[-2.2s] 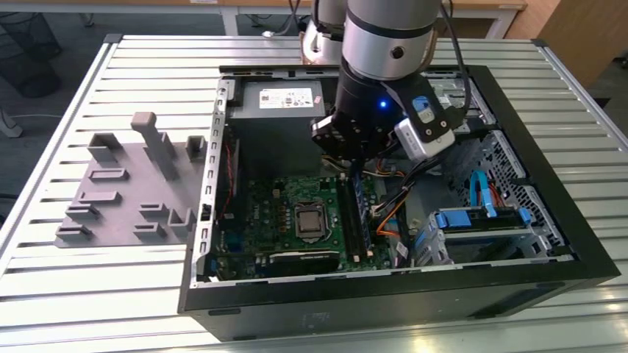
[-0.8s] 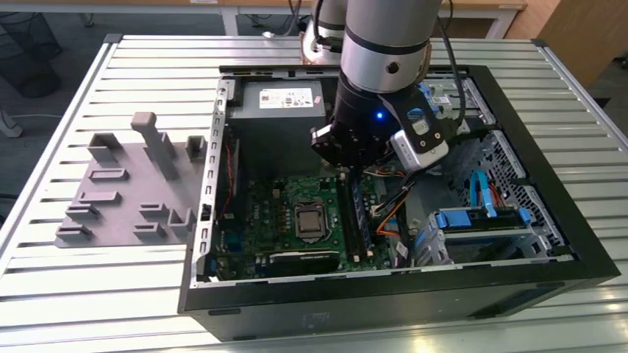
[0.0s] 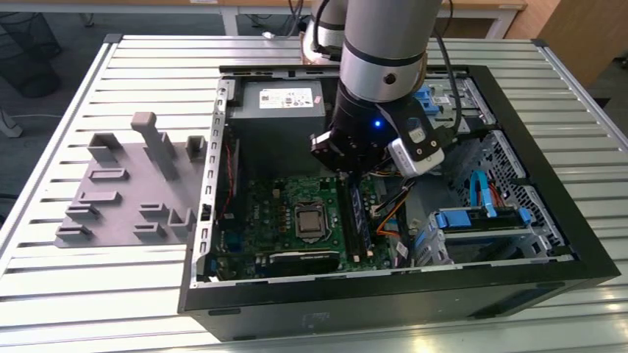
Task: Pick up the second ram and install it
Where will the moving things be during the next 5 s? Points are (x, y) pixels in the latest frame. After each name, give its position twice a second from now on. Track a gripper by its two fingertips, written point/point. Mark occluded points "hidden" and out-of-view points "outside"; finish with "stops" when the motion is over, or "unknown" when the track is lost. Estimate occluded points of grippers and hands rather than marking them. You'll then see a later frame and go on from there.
gripper: (352, 186)/(350, 186) (352, 187)/(349, 187) (352, 187)/(349, 187) (352, 187)/(349, 187) (352, 189)/(349, 189) (352, 191)/(350, 191) (352, 194)/(349, 194) (352, 196)/(349, 196) stops

